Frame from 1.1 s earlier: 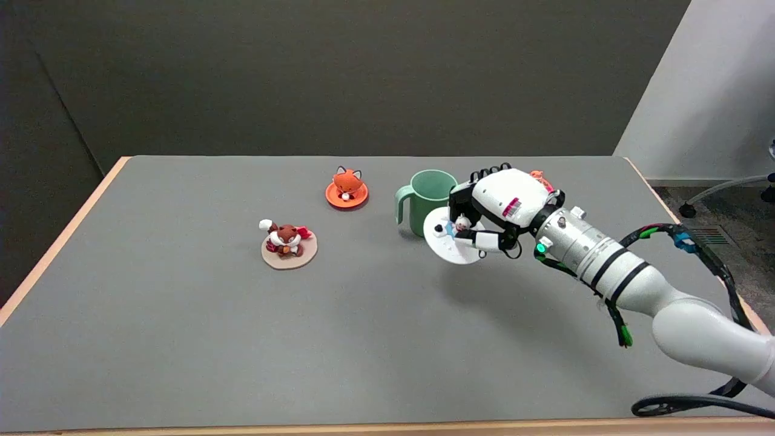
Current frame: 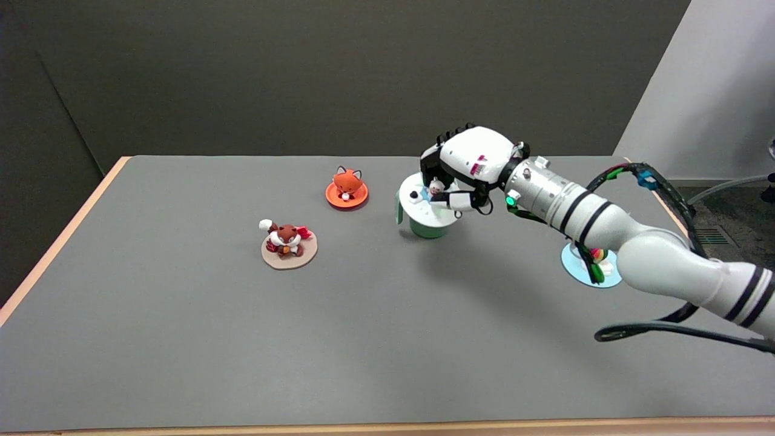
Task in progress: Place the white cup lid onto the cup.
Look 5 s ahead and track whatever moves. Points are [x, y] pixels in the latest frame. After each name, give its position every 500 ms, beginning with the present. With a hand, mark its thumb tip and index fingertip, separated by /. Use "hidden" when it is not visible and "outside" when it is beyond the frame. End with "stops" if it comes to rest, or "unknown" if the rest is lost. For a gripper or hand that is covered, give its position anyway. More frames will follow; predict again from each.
white cup lid with figurine: [430, 200] [431, 188] [432, 180] [434, 176] [437, 173] [435, 175] [436, 179] stops
white five-fingered robot hand: [432, 199]/[427, 184] [434, 185]/[427, 172] [434, 177]/[426, 165] [432, 172]/[427, 161] [436, 169]/[431, 158] [435, 171]/[429, 160] [436, 176]/[430, 165] [437, 177]/[431, 166] [435, 168]/[414, 162] [436, 157]/[408, 136] [473, 146]/[449, 121]

